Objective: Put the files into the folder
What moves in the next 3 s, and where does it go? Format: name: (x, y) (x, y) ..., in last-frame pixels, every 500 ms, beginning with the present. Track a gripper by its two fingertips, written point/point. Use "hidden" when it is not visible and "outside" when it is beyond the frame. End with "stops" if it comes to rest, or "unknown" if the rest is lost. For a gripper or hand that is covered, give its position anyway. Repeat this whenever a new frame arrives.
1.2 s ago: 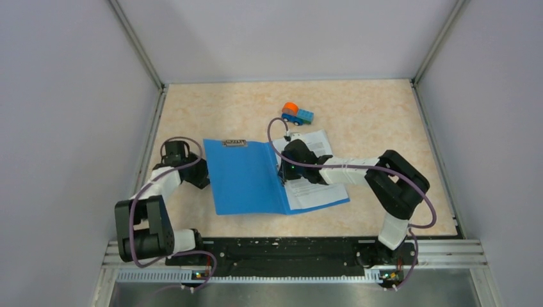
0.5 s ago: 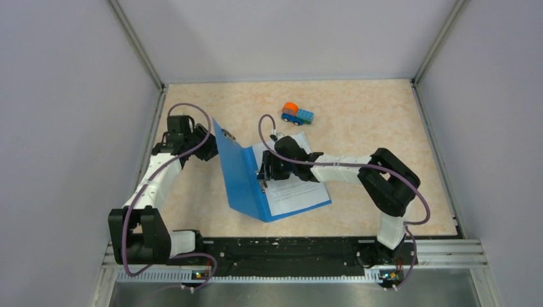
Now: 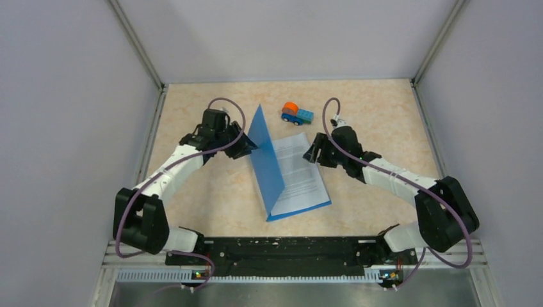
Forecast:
blue folder: (287, 171) (291, 175) (290, 178) (282, 179) (274, 181) stops
robot's left gripper: (251, 152)/(257, 147) (274, 172)/(280, 168) (271, 175)/(277, 173) (253, 177)/(260, 175) (247, 148)/(269, 144) (238, 133)/(261, 129) (232, 131)/(256, 127)
robot's right gripper: (304, 156)/(316, 159) (326, 164)/(339, 168) (325, 173)/(338, 178) (300, 187)/(313, 189) (299, 161)/(319, 163) (299, 131)/(322, 133) (300, 131)/(323, 133)

